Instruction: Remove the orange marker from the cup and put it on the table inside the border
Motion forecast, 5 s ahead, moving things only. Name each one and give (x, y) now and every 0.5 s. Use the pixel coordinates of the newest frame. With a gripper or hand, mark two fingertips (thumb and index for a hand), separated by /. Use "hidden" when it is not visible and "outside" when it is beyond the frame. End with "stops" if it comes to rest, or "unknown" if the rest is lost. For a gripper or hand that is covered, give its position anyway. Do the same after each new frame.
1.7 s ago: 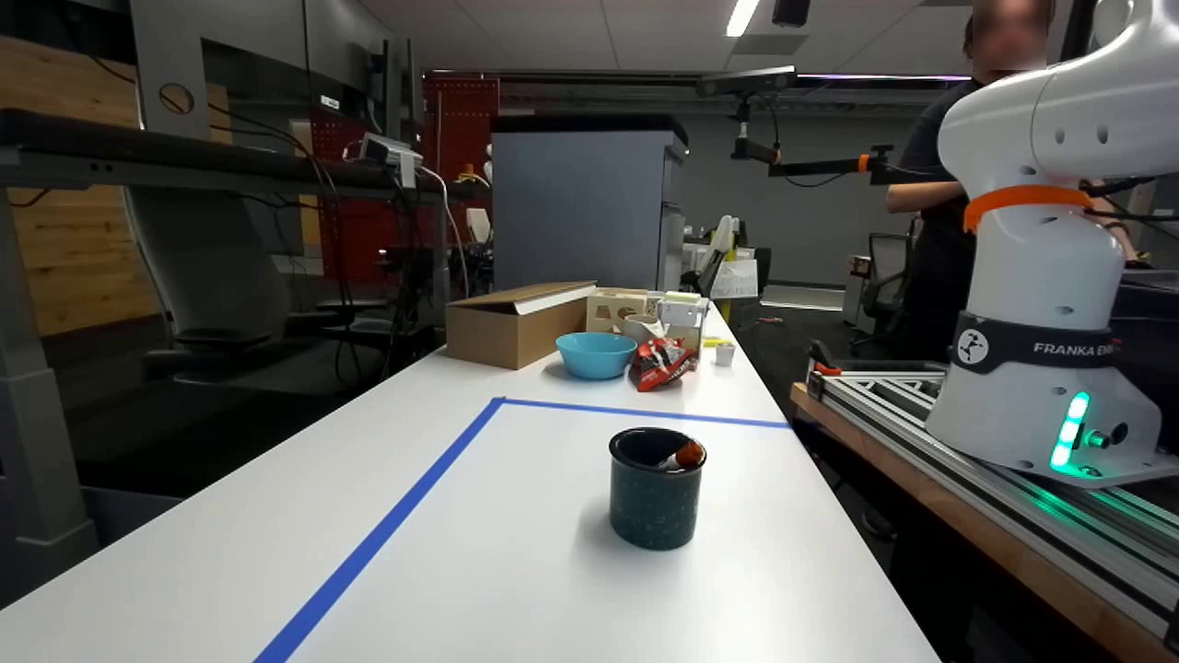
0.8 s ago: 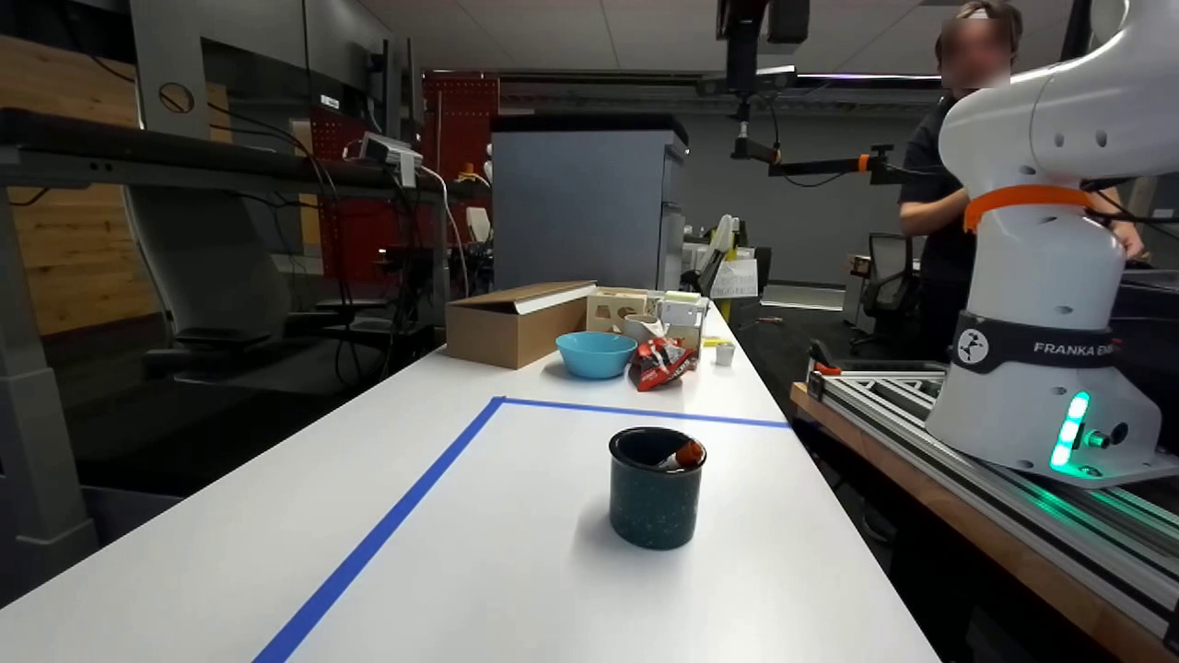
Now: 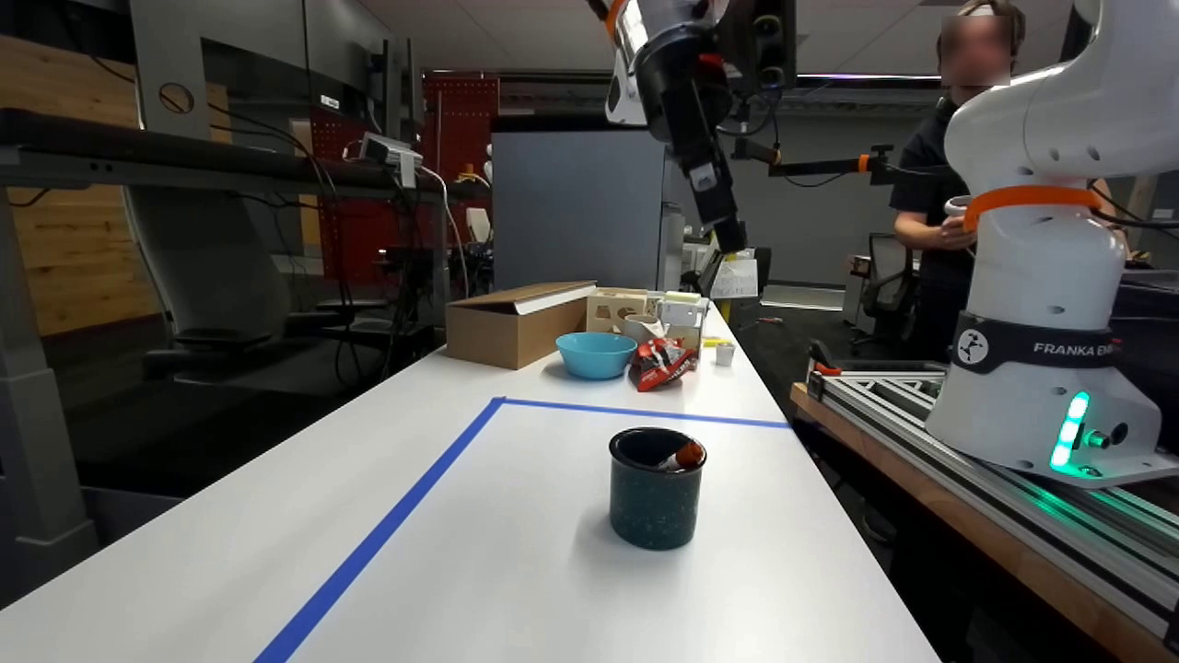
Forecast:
human hand: (956, 221)/(969, 236) (958, 234)/(970, 248) (961, 247)/(971, 264) (959, 261)/(969, 277) (952, 265)/(964, 280) (937, 265)/(952, 282) (939, 273)/(957, 288) (938, 282)/(958, 297) (951, 287)/(965, 304) stops
gripper: (732, 253)/(718, 226) (715, 297)/(690, 283) (696, 332)/(668, 330) (691, 372)/(662, 381) (698, 395)/(675, 407) (706, 405)/(686, 416) (706, 407)/(685, 417) (694, 416)/(675, 425) (688, 430)/(669, 441) (681, 440)/(661, 452) (688, 452)/(669, 466)

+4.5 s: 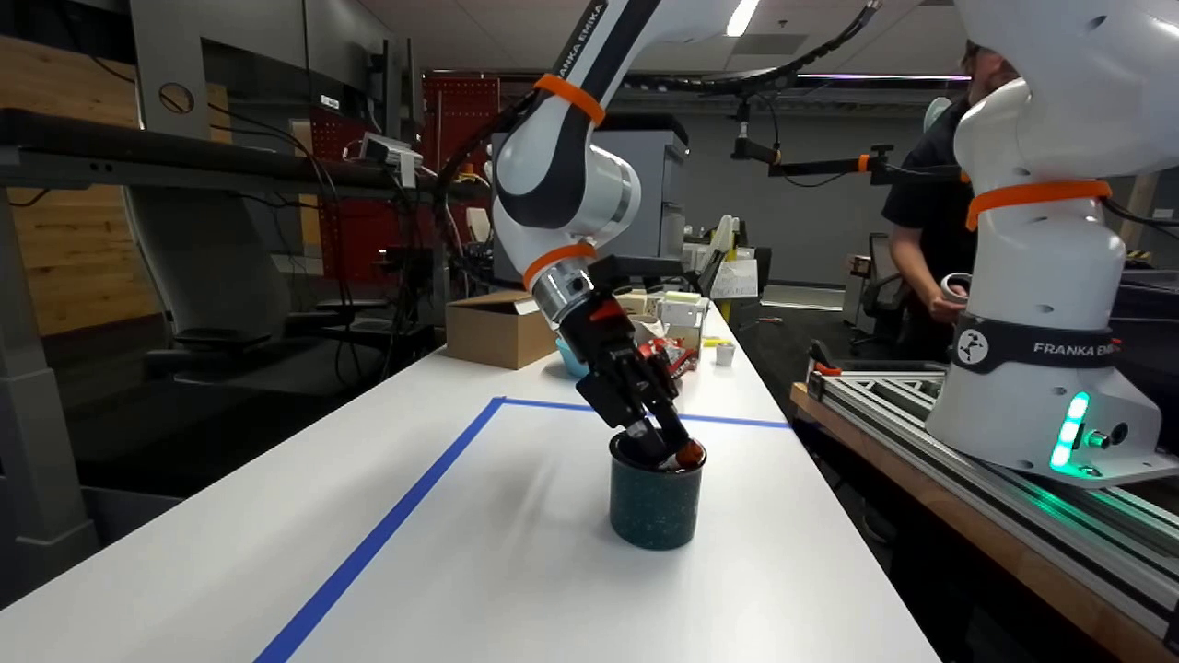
orange marker: (656, 479) (656, 479) (656, 478) (650, 469) (625, 445) (587, 414) (553, 401) (539, 503) (527, 536) (516, 569) (516, 572)
human hand: (954, 293)/(965, 309) (952, 293)/(964, 311) (953, 289)/(966, 306) (957, 263)/(970, 278) outside outside outside outside outside outside outside
gripper: (681, 439)/(662, 452) (687, 451)/(669, 465) (687, 461)/(673, 472) (681, 463)/(673, 469) (673, 427)/(665, 432) (633, 372)/(625, 374) (580, 398)/(571, 402) (565, 498)/(557, 506) (537, 545)/(529, 555) (539, 562)/(531, 574) (538, 545)/(513, 587)

